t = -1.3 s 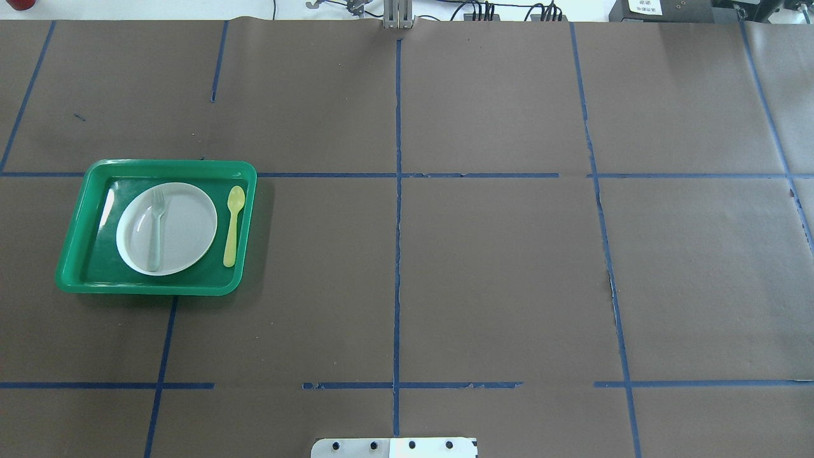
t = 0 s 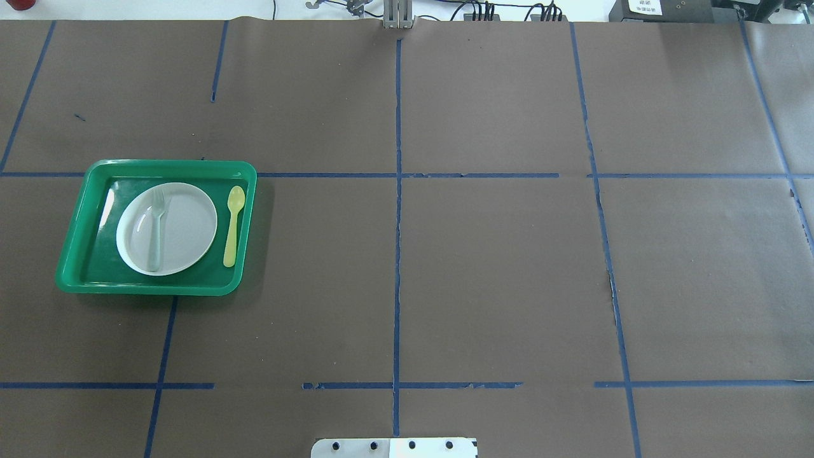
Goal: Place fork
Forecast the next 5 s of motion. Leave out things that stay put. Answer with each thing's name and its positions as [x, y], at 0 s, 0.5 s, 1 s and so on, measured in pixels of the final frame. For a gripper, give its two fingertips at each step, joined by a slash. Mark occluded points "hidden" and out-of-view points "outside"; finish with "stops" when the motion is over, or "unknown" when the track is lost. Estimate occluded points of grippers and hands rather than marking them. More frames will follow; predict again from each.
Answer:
pale green plastic fork: [156, 229] [156, 229] [156, 229] [156, 229] [156, 229] [156, 229] [155, 225] [122, 212] [90, 204] [102, 210] [111, 214]
robot's left gripper: outside outside/[42, 184] [113, 210]/[158, 211] [137, 231]/[177, 232] [141, 235]/[173, 236] [145, 237]/[169, 237] [152, 232]/[161, 232] [106, 201]/[114, 202] [83, 213]/[91, 213] [98, 216]/[107, 217] [82, 208]/[116, 210]

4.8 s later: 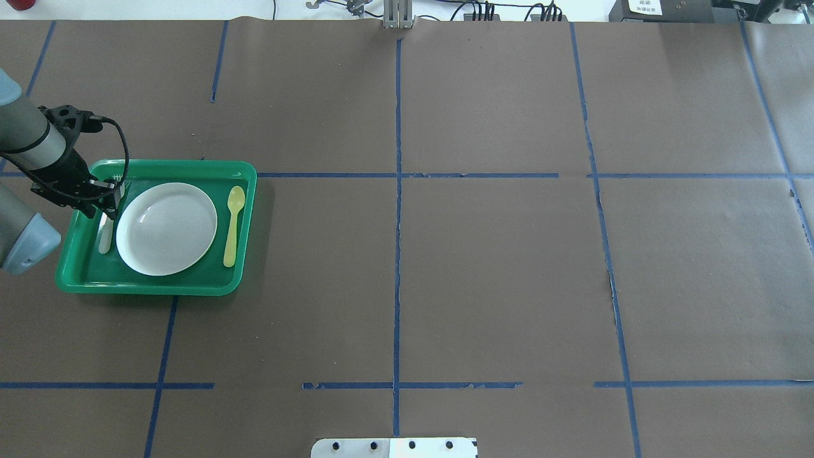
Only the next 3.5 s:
robot's left gripper: [97, 216]/[113, 217] [44, 181]/[92, 185] outside outside outside outside outside outside

